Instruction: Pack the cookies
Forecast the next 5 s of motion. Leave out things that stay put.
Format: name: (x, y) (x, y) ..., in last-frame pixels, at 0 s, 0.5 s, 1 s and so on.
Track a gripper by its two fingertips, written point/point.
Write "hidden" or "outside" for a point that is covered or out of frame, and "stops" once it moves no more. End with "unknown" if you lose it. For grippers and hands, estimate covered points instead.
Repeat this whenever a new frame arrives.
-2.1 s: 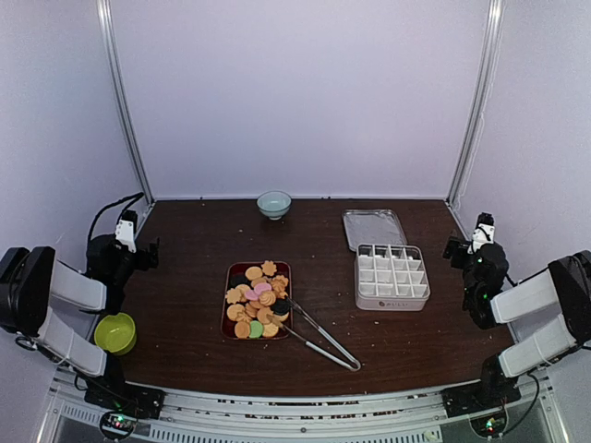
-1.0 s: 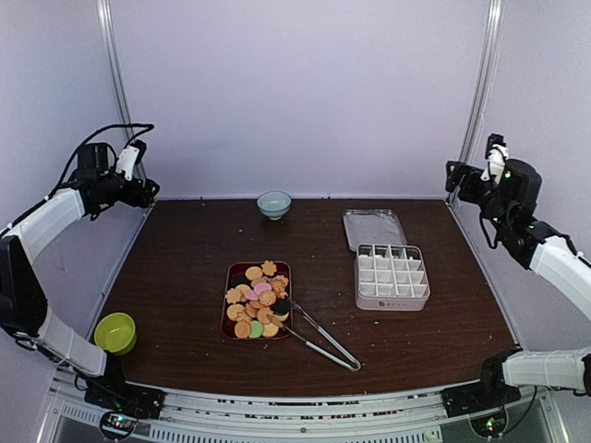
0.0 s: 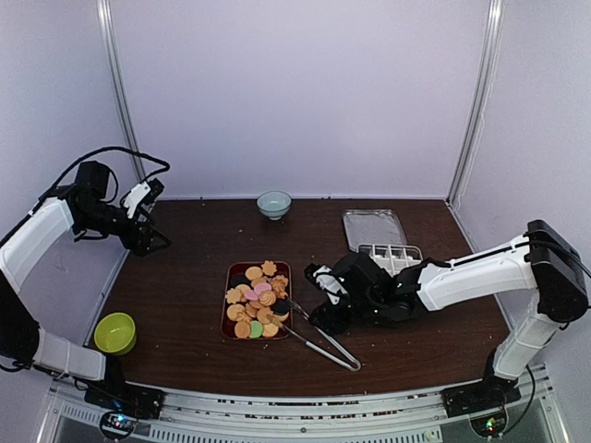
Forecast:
metal tongs with white handle: (318, 336) (318, 336) (318, 331) (306, 308) (271, 269) (249, 273) (244, 264) (254, 233) (264, 175) (269, 142) (265, 136)
robot's left gripper: (156, 223)/(170, 243) (164, 233)/(174, 259) (165, 233)/(173, 261) (176, 234)/(177, 267) (194, 242)/(188, 271) (194, 248)/(190, 266) (192, 266)/(192, 267) (205, 226)/(205, 226) (217, 161)/(217, 161) (217, 154)/(217, 154) (214, 151)/(214, 151)
robot's right gripper: (309, 322)/(326, 307) (312, 327)/(322, 317) (320, 330)/(321, 328) (314, 300)/(314, 299) (256, 248)/(257, 247) (245, 259)/(246, 258) (238, 260)/(240, 256) (290, 186)/(322, 175) (312, 180)/(323, 179) (291, 138)/(293, 144) (284, 124)/(284, 131)

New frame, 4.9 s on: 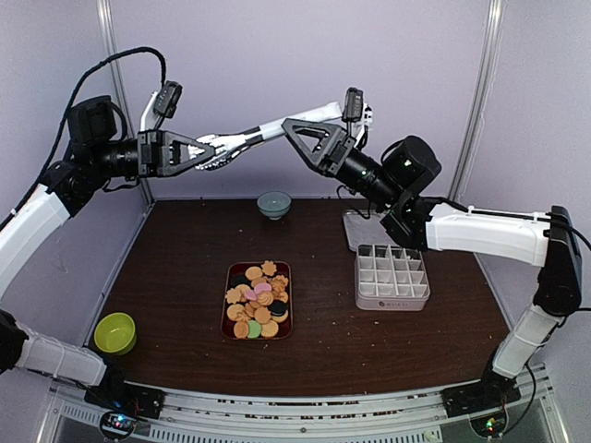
metal tongs with white handle: (264, 135) (271, 144) (270, 146) (263, 148) (256, 154) (265, 176) (272, 214) (273, 250) (278, 263) (263, 260) (253, 253)
robot's left gripper: (214, 151)/(214, 151) (213, 161)/(213, 161) (211, 164)/(211, 164) (208, 167)/(208, 167) (205, 171)/(205, 171) (194, 176)/(197, 182) (165, 201)/(178, 208) (162, 224)/(177, 233) (163, 228)/(178, 237) (165, 230)/(180, 238) (164, 232)/(179, 241)
robot's right gripper: (284, 124)/(284, 131) (293, 132)/(287, 137) (297, 135)/(289, 138) (292, 138)/(286, 140) (287, 139)/(284, 140) (287, 160)/(291, 160) (277, 208)/(286, 203) (269, 249)/(280, 240) (269, 253)/(282, 243) (252, 246)/(265, 236) (246, 243)/(259, 235)

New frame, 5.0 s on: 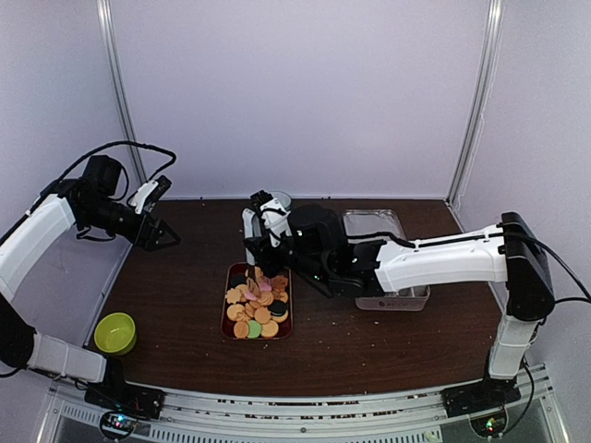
metal tongs with white handle: (253, 253) (261, 260) (268, 264) (313, 231) (354, 202) (359, 208) (365, 214) (361, 215) (330, 219) (289, 240) (263, 264)
orange swirl cookie: (265, 298) (266, 298) (271, 301) (311, 268) (348, 238) (357, 243) (366, 248) (364, 253) hidden hidden (364, 253)
robot's right gripper: (245, 242)/(258, 234) (254, 251)/(267, 243) (261, 256)/(272, 249) (265, 225)/(277, 219) (353, 190)/(365, 188) (363, 199)/(374, 196) (361, 202)/(372, 199) (357, 201)/(371, 198) (337, 196)/(350, 192) (257, 229)/(270, 221) (238, 256)/(250, 246)

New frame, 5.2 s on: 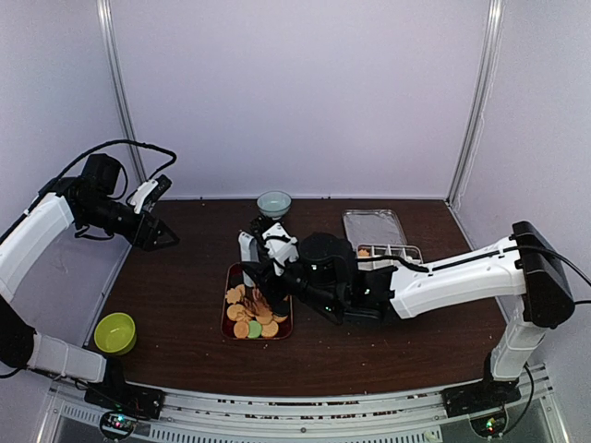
round tan cookie: (264, 316) (264, 316) (264, 316) (261, 318) (257, 323) (256, 324) (257, 323) (263, 328) (274, 339) (262, 349) (262, 349)
robot's right gripper: (242, 266)/(254, 256) (244, 266)/(257, 256) (248, 272)/(258, 264) (253, 268)/(263, 261) (254, 261)/(262, 255) (254, 263)/(262, 258) (250, 267)/(260, 261) (247, 273)/(258, 265) (248, 276)/(257, 270) (259, 270)/(267, 264) (245, 263)/(257, 255)

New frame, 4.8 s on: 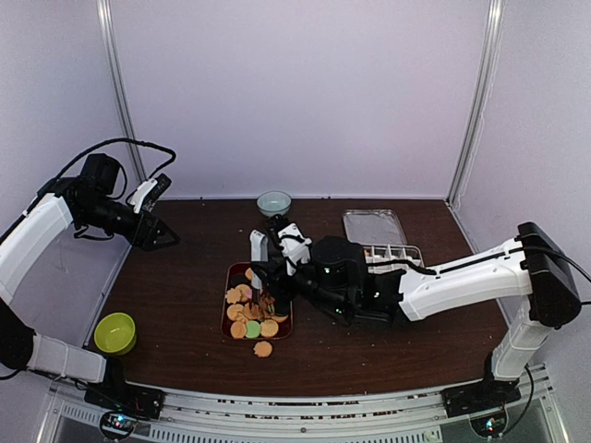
metal tongs with white handle: (261, 273) (241, 272) (236, 274) (278, 247) (332, 214) (382, 215) (389, 213) (385, 214) (379, 220) (371, 232) (362, 240)
small orange cookie: (251, 309) (251, 309) (250, 308) (281, 284) (325, 252) (379, 253) (385, 248) (383, 248) (381, 249) hidden hidden
robot's right gripper: (252, 266)/(264, 258) (234, 263)/(248, 253) (230, 266)/(242, 257) (236, 260)/(245, 254) (308, 194)/(318, 191) (381, 205)/(390, 203) (388, 198)/(397, 196) (379, 199)/(388, 197) (378, 199)/(389, 196) (376, 206)/(385, 204) (360, 228)/(368, 225)

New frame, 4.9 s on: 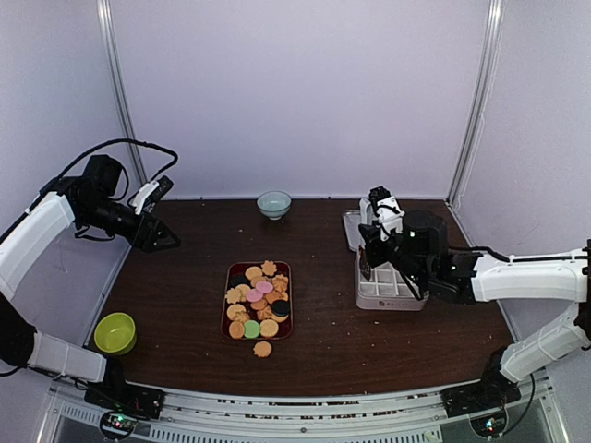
metal tongs with white handle: (366, 238) (353, 246) (318, 254) (275, 252) (244, 269) (242, 276) (247, 281) (251, 278) (252, 274) (282, 237) (361, 198)
white compartment box: (392, 278) (378, 281) (355, 289) stops
round green cookie: (251, 330) (251, 330) (251, 330) (251, 330) (251, 330) (251, 330) (251, 330) (251, 330) (250, 328) (270, 293) (344, 248)
robot's right gripper: (361, 227)/(369, 224) (349, 236)/(357, 233) (311, 244)/(319, 241) (277, 228)/(286, 224) (237, 261)/(245, 255) (236, 268)/(247, 260) (240, 273)/(251, 265) (245, 270)/(254, 265) (247, 261)/(255, 257) (267, 242)/(275, 238) (365, 179)/(373, 178)

